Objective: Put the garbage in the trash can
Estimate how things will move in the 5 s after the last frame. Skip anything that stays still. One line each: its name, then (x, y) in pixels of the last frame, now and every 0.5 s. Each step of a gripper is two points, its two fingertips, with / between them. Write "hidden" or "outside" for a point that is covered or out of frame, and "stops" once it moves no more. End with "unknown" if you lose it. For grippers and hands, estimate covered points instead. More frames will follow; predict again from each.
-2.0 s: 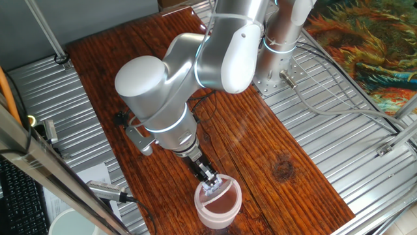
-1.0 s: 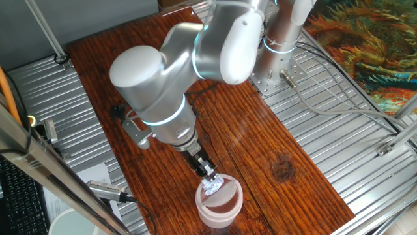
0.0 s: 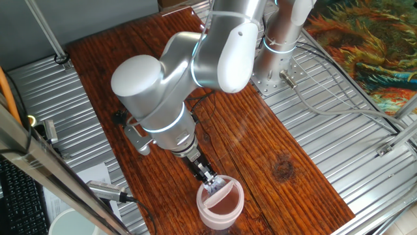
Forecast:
gripper: (209, 181)/(207, 179) (210, 183)/(209, 182) (211, 185)/(210, 184) (213, 188)/(211, 186) (213, 187)/(211, 184) (213, 185)/(205, 176) (217, 184)/(209, 176) (223, 193)/(216, 184) (226, 198)/(219, 188) (231, 202)/(224, 192) (227, 197)/(225, 194)

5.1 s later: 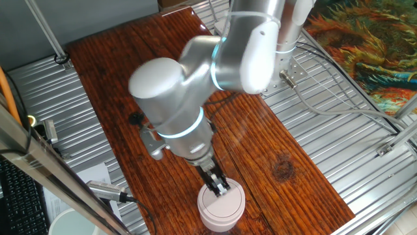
gripper: (221, 192)/(221, 191) (201, 168)/(201, 168) (185, 139)/(185, 139) (180, 129)/(180, 129) (179, 128)/(179, 128) (165, 110)/(165, 110) (157, 90)/(157, 90) (154, 89)/(154, 89) (154, 89)/(154, 89) (153, 87)/(153, 87) (145, 74)/(145, 74)

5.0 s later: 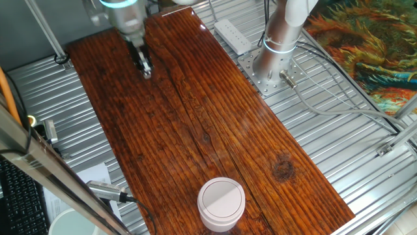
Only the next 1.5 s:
gripper: (146, 76)/(146, 76) (143, 71)/(143, 71) (142, 69)/(142, 69) (141, 66)/(141, 66)

